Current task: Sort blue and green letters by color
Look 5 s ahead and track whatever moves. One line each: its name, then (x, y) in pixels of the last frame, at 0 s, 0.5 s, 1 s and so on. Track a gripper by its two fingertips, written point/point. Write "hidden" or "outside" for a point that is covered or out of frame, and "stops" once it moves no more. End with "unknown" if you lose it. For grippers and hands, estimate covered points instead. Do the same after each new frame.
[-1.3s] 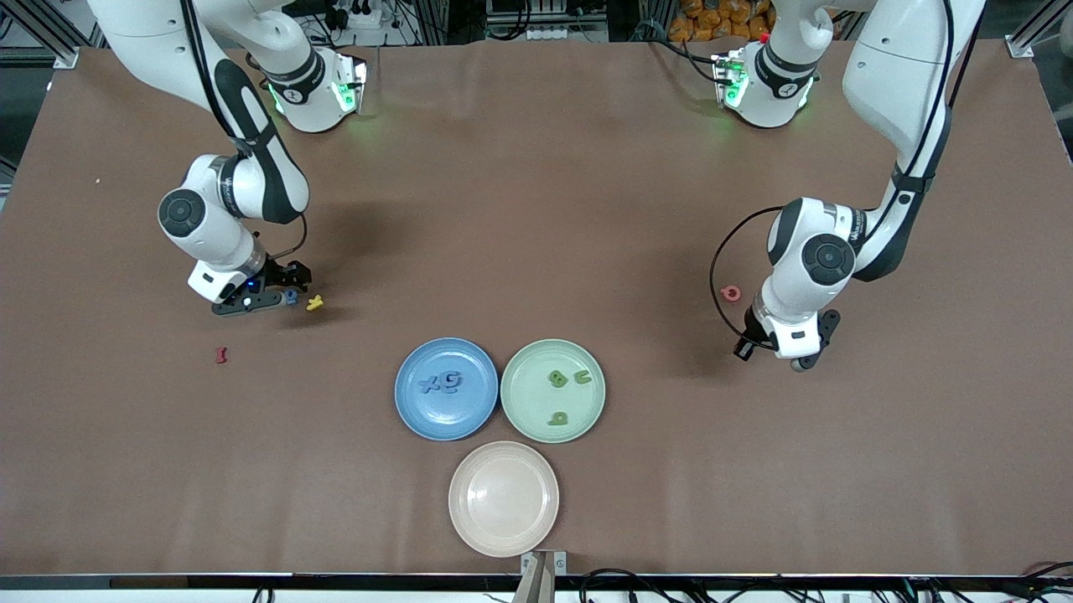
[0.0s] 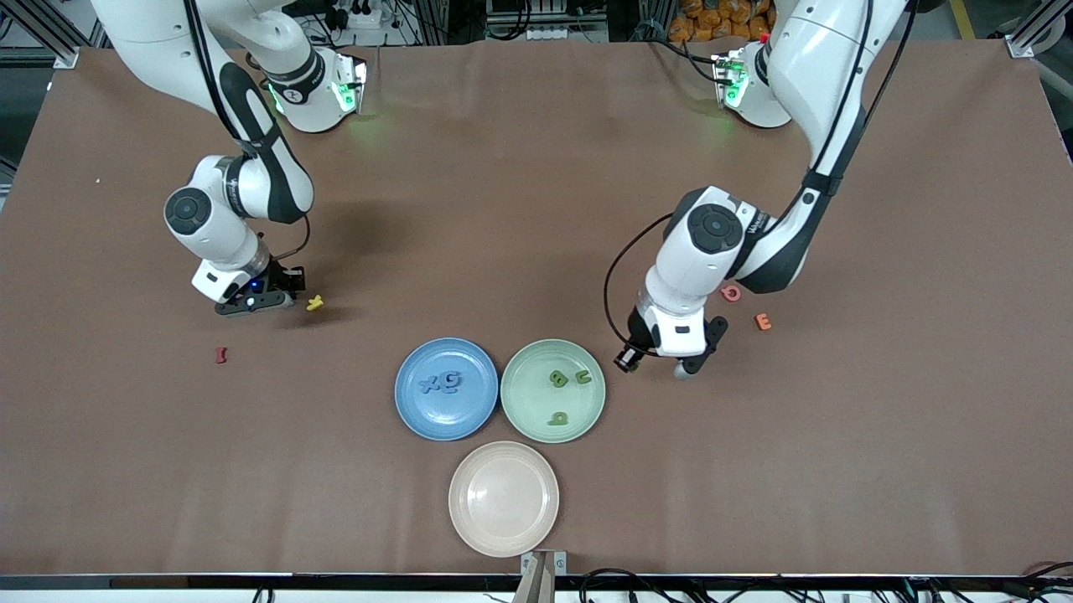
small blue letter: hidden hidden hidden (280, 330) (308, 341) (349, 351) (395, 363) (422, 379) (424, 397) stops
robot's left gripper: (623, 369)/(626, 366) (565, 372)/(568, 369) (540, 382)/(549, 374) (548, 396)/(575, 371) (618, 396)/(649, 365) (666, 385)/(704, 355) (730, 390)/(770, 362) (708, 345)/(748, 317) (761, 320)/(798, 291) (736, 285)/(775, 260) (752, 270)/(797, 252)
robot's right gripper: (281, 298)/(296, 295) (281, 298)/(293, 295) (279, 312)/(291, 309) (274, 327)/(287, 324) (298, 334)/(311, 332) (343, 349)/(356, 347) (394, 357)/(406, 356) (425, 373)/(438, 372) (412, 377)/(450, 373) (396, 384)/(440, 378) (352, 403)/(397, 396)

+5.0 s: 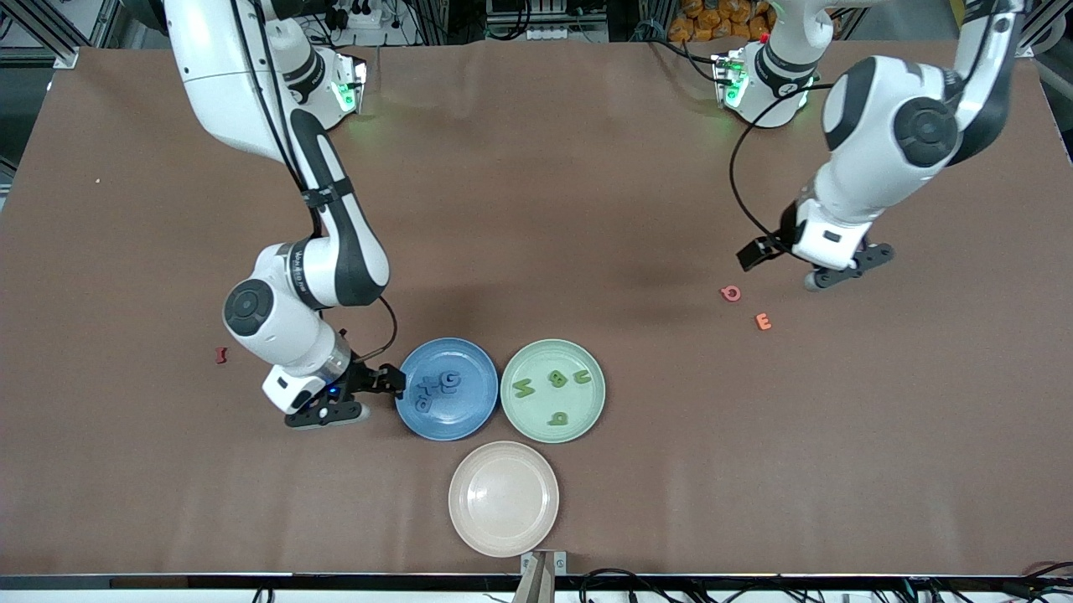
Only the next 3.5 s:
robot's left gripper: (749, 269)/(794, 251) (830, 276)/(881, 263) (872, 260)/(937, 253) (851, 236)/(924, 248) (859, 230)/(933, 236) (890, 229)/(963, 230) stops
robot's right gripper: (354, 402)/(399, 395) (307, 406)/(354, 399) (217, 382)/(270, 372) (129, 334)/(188, 320) (97, 274)/(162, 264) (36, 229)/(110, 225) (33, 223)/(106, 220) (43, 229)/(114, 226)

